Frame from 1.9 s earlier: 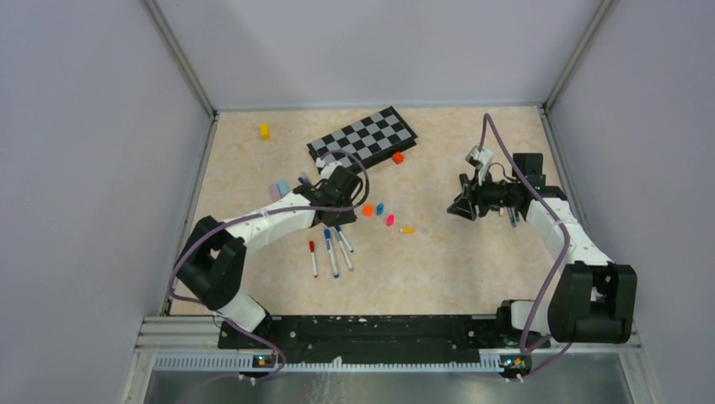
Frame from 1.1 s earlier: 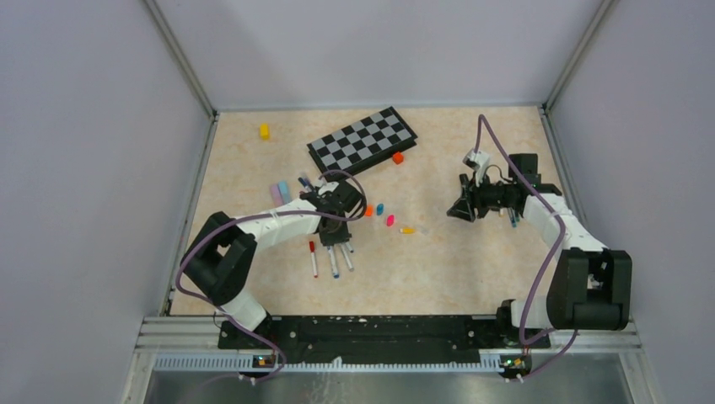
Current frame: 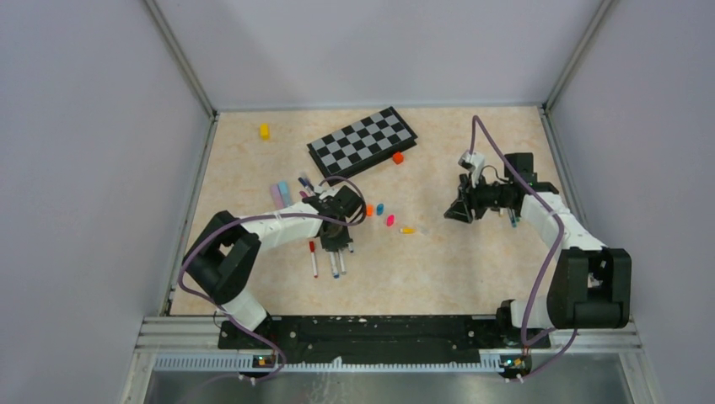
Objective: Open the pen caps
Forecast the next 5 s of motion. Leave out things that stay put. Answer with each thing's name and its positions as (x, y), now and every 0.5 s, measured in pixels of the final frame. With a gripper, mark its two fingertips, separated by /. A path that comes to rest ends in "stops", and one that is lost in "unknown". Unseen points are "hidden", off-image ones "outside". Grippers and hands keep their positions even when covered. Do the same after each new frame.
white pen with yellow tip: (341, 256) (341, 253) (365, 231) (400, 210) (410, 209) (409, 215) (407, 222) (405, 221) (403, 225) (400, 232) (433, 230)
grey pen cap: hidden hidden hidden (399, 188) (409, 187) (408, 193) (404, 202) (401, 201) (383, 180) (347, 138) (360, 193)
robot's left gripper: (339, 249)/(341, 249) (339, 244)/(341, 244) (368, 222)/(370, 222) (403, 201)/(403, 201) (412, 200)/(413, 200) (400, 192)/(413, 201) (403, 196)/(409, 202) (411, 201)/(411, 201) (390, 171)/(390, 171) (349, 137)/(349, 137) (364, 198)/(364, 198)
robot's right gripper: (444, 214)/(449, 207) (440, 219)/(444, 211) (421, 229)/(422, 220) (408, 217)/(410, 210) (403, 215)/(404, 212) (402, 220)/(402, 219) (402, 229)/(402, 229) (401, 230)/(401, 229) (390, 221)/(390, 221) (396, 238)/(396, 237) (442, 227)/(443, 227)

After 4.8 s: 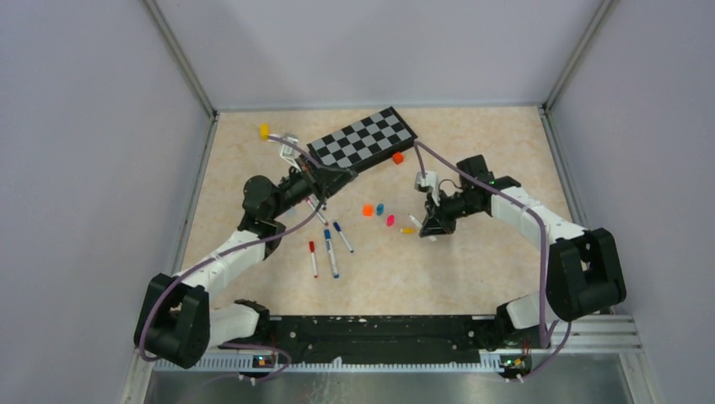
white pen with yellow tip: (422, 227) (445, 235) (460, 242) (462, 246) stops
grey pen cap: (354, 173) (367, 215) (374, 238) hidden hidden (373, 254) stops
robot's left gripper: (356, 171)/(356, 171) (373, 220)/(373, 220) (376, 246)/(376, 246) (375, 247)/(377, 247) (374, 249)/(380, 250) (373, 241)/(381, 243) (348, 220)/(375, 227) (339, 226)/(358, 222) (334, 227)/(346, 223) (332, 226)/(342, 222) (336, 223)/(341, 222)
robot's right gripper: (420, 232)/(421, 231) (455, 241)/(455, 241) (459, 249)/(460, 248) (462, 251)/(462, 250) (461, 253)/(463, 249) (458, 255)/(463, 248) (456, 246)/(462, 239) stops

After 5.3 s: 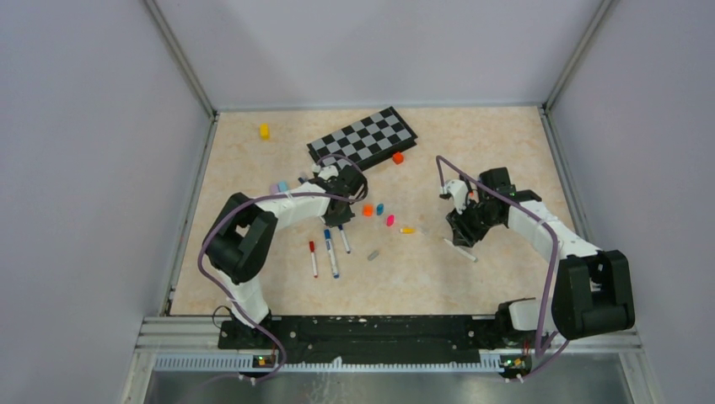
white pen with dark blue tip: (344, 240) (363, 233) (382, 226) (402, 221) (405, 220) (406, 222) (407, 222) (408, 222) (408, 221) (408, 225) (431, 227)
dark blue pen cap: (340, 225) (361, 217) (382, 209) (402, 204) (404, 202) (404, 205) (405, 206) (406, 206) (406, 206) (376, 162) (361, 156)
robot's left gripper: (338, 223)/(340, 222) (352, 205)/(353, 205) (387, 196)/(388, 196) (404, 197)/(405, 197) (406, 196)/(407, 196) (406, 199)/(411, 200) (408, 202)/(411, 204) (409, 204)/(411, 204) (410, 202)/(410, 202) (394, 178)/(394, 178) (351, 127)/(351, 127)
robot's right gripper: (455, 242)/(461, 234) (441, 225)/(445, 216) (416, 224)/(419, 214) (404, 218)/(407, 212) (401, 218)/(401, 218) (402, 220)/(402, 219) (402, 222)/(402, 222) (403, 222)/(403, 222) (402, 222)/(403, 218) (402, 217)/(402, 217) (418, 220)/(418, 220)

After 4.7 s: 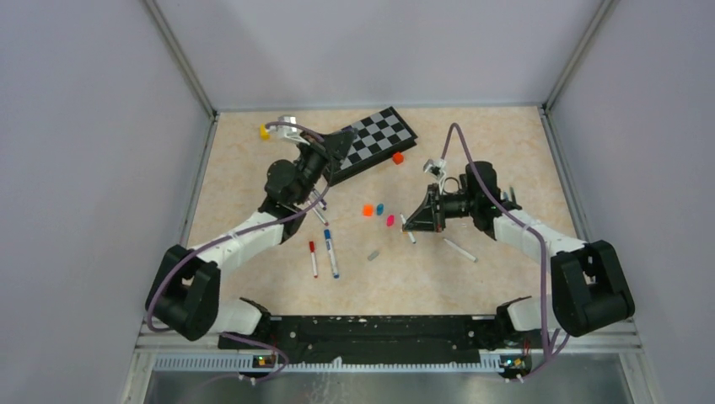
white pen with dark blue tip: (408, 229) (447, 225) (475, 228) (477, 242) (473, 247) stops
dark blue pen cap: (354, 131) (366, 172) (379, 216) (390, 256) hidden hidden (393, 254) stops
robot's left gripper: (356, 130)/(356, 130) (359, 149)/(359, 149) (382, 220)/(382, 220) (389, 259)/(389, 259) (389, 261)/(390, 261) (385, 258)/(391, 261) (385, 253)/(392, 257) (386, 256)/(394, 260) (389, 257)/(397, 261) (390, 253)/(399, 257) (361, 231)/(383, 240)
robot's right gripper: (402, 226)/(402, 226) (442, 210)/(443, 210) (471, 225)/(471, 225) (472, 241)/(473, 240) (471, 244)/(473, 242) (469, 244)/(472, 241) (468, 242)/(472, 239) (467, 240)/(471, 237) (467, 240)/(471, 236) (466, 239)/(470, 235) (464, 233)/(467, 229)

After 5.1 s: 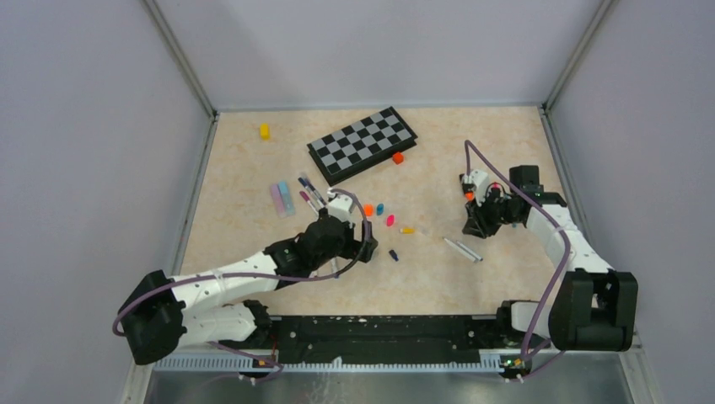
white marker with blue end: (332, 256) (332, 256) (332, 256) (331, 257) (333, 258) (356, 244) (384, 225) (410, 208) (412, 213) (413, 217) (414, 221)
blue marker cap: hidden hidden hidden hidden hidden hidden hidden (410, 181) (409, 186) (408, 192) (408, 196)
robot's left gripper: (348, 233)/(376, 242) (329, 245)/(352, 243) (326, 246)/(339, 243) (325, 253)/(330, 251) (330, 252)/(331, 252) (365, 238)/(365, 238) (402, 211)/(402, 211) (412, 201)/(413, 201) (416, 200)/(417, 201) (404, 191)/(418, 199) (407, 191)/(415, 197)
robot's right gripper: (463, 230)/(466, 226) (463, 229)/(466, 225) (463, 229)/(466, 225) (463, 229)/(466, 225) (462, 229)/(465, 225) (453, 228)/(455, 223) (420, 228)/(421, 217) (410, 224)/(410, 218) (405, 220)/(405, 218) (405, 224)/(405, 223) (407, 235)/(406, 234)

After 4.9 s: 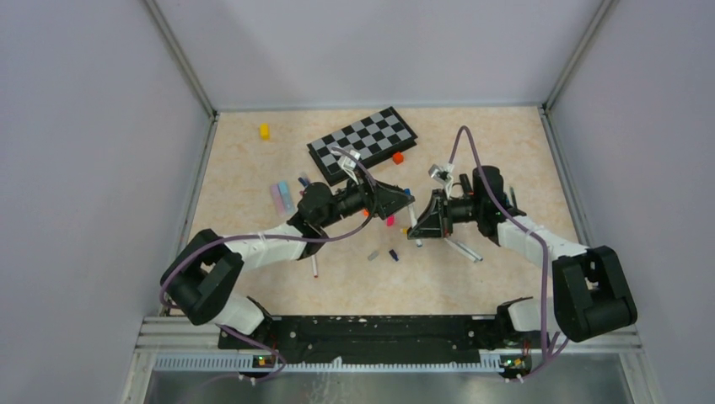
white marker with blue end: (414, 221) (414, 222) (413, 221) (406, 226) (429, 221) (461, 225) (474, 234) (478, 247) stops
blue marker cap: (408, 195) (408, 197) (406, 196) (353, 141) (344, 153) (372, 208) (384, 228) (389, 233) (391, 234) (394, 238) hidden
robot's left gripper: (404, 190)/(414, 197) (411, 195)/(415, 198) (413, 196)/(414, 196) (359, 133)/(360, 133) (352, 141)/(352, 142) (374, 211)/(375, 211) (387, 230)/(388, 230) (392, 234)/(392, 234) (394, 236)/(395, 236) (396, 239)/(396, 240) (406, 244)/(406, 244)
robot's right gripper: (406, 234)/(406, 233) (407, 237)/(407, 236) (407, 236)/(407, 235) (398, 237)/(398, 236) (418, 235)/(418, 234) (465, 237)/(466, 236) (480, 245)/(481, 244) (486, 260)/(487, 259) (485, 262)/(489, 257) (486, 262)/(492, 255) (486, 245)/(492, 238)

